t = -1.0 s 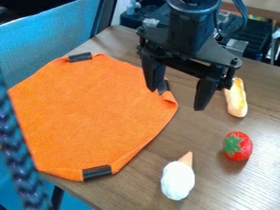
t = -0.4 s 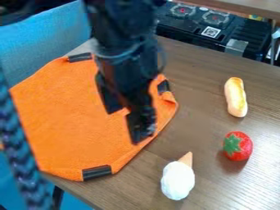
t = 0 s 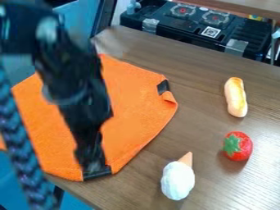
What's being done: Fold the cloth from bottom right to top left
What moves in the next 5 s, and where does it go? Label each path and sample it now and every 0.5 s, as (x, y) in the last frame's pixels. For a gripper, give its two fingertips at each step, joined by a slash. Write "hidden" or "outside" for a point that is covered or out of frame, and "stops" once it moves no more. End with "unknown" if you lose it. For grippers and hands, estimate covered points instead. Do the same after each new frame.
orange cloth: (83, 116) (83, 116) (83, 116) (83, 120) (84, 123) (83, 117) (82, 109) (81, 100) (80, 91) (80, 90) (80, 88)
black robot gripper: (84, 145)/(90, 174) (82, 171)/(82, 201) (89, 169)/(88, 195) (88, 174)/(87, 191) (84, 176)/(85, 183) (80, 133)/(82, 137) (77, 104)/(78, 107) (77, 83)/(79, 86) (78, 62)/(79, 65) (78, 61)/(79, 64) (76, 58)/(77, 63)

